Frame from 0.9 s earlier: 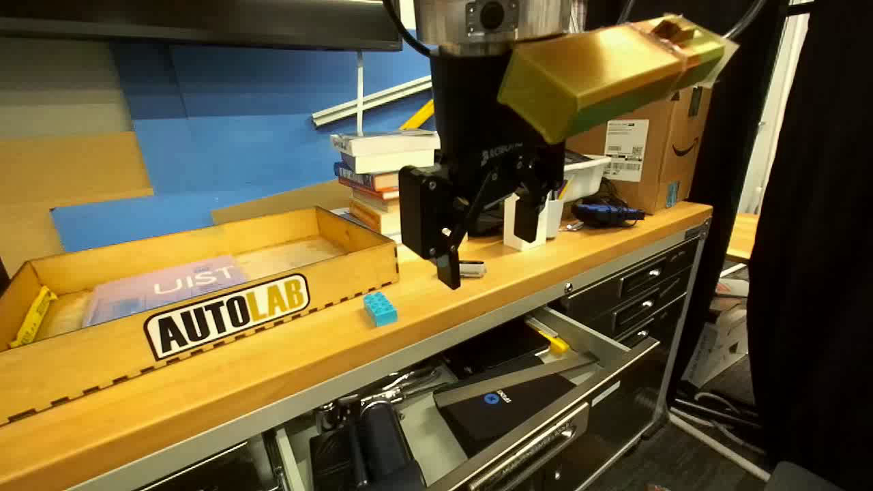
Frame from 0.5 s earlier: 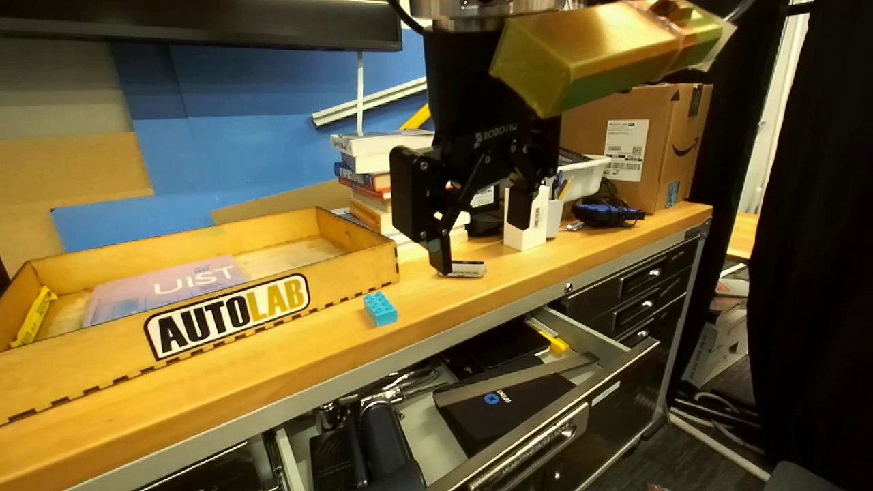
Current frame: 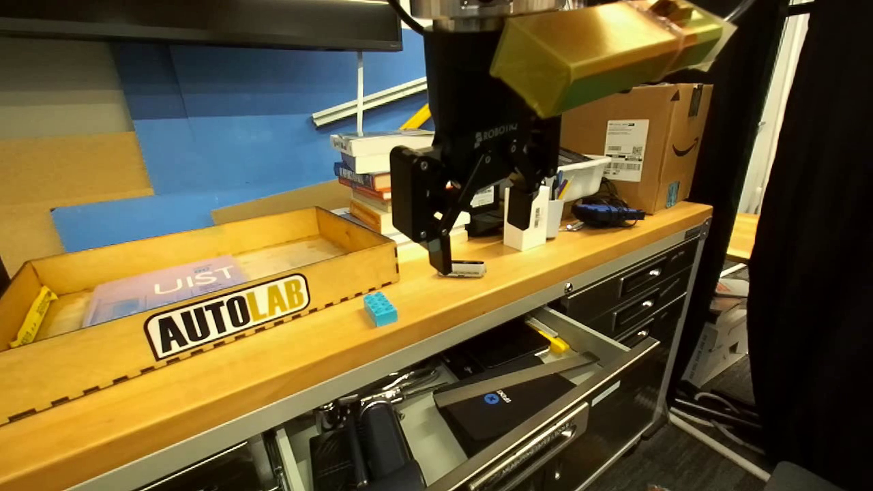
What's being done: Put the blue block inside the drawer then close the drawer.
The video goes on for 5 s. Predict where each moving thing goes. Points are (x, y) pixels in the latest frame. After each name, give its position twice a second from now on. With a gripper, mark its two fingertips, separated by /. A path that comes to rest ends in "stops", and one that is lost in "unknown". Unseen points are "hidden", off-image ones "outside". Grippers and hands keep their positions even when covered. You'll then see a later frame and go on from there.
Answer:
blue block: (381, 308) (381, 308) (381, 308) (381, 308) (381, 308) (381, 308) (391, 307) (441, 342) (497, 385) (499, 400) (499, 401)
gripper: (514, 223)/(444, 263) (515, 225)/(445, 265) (478, 244)/(411, 276) (436, 244)/(378, 265) (406, 270)/(353, 290) (402, 298)/(352, 318) (400, 309)/(379, 317) (444, 328)/(423, 337) (509, 389)/(484, 396) (519, 383)/(478, 388) (561, 398)/(491, 413)

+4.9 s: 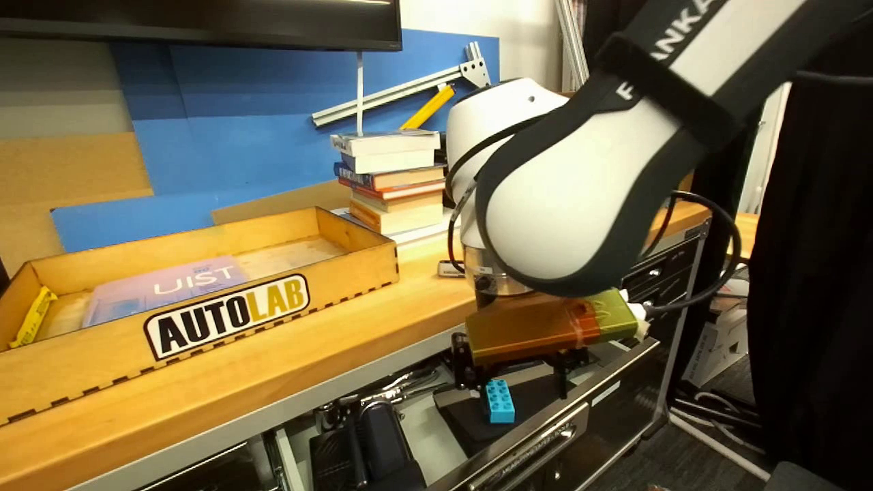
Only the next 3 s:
blue block: (499, 401) hidden (495, 398) (471, 375) (454, 360) hidden hidden
black-fronted metal drawer: (477, 416) (477, 416) (475, 415) (455, 410) (437, 403) (425, 396) (419, 392)
gripper: (556, 394)/(487, 408) (571, 422)/(501, 449) (585, 474)/outside (561, 443)/(494, 455) (548, 415)/(488, 427) (550, 377)/(497, 395) (550, 369)/(498, 385)

